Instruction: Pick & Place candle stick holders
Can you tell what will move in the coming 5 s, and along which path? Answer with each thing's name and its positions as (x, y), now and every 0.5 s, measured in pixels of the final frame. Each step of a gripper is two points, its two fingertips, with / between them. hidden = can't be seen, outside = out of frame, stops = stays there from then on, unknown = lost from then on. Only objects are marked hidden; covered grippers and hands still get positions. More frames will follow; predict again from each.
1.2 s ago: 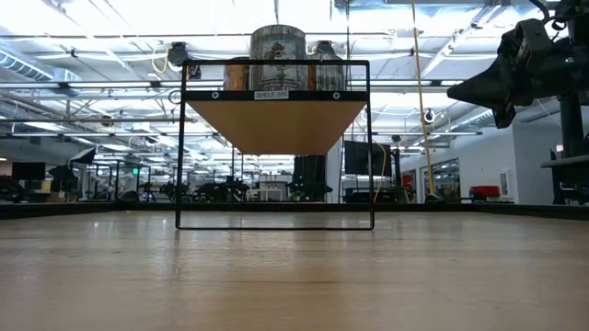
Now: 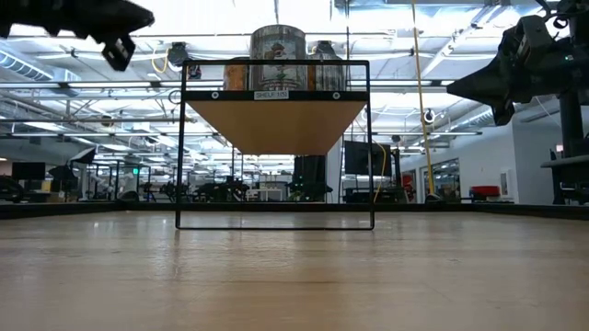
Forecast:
robot's left gripper: (156, 19)/(154, 17) (133, 37)/(131, 35) (133, 60)/(131, 59) (137, 73)/(135, 71) (141, 80)/(140, 78) stops

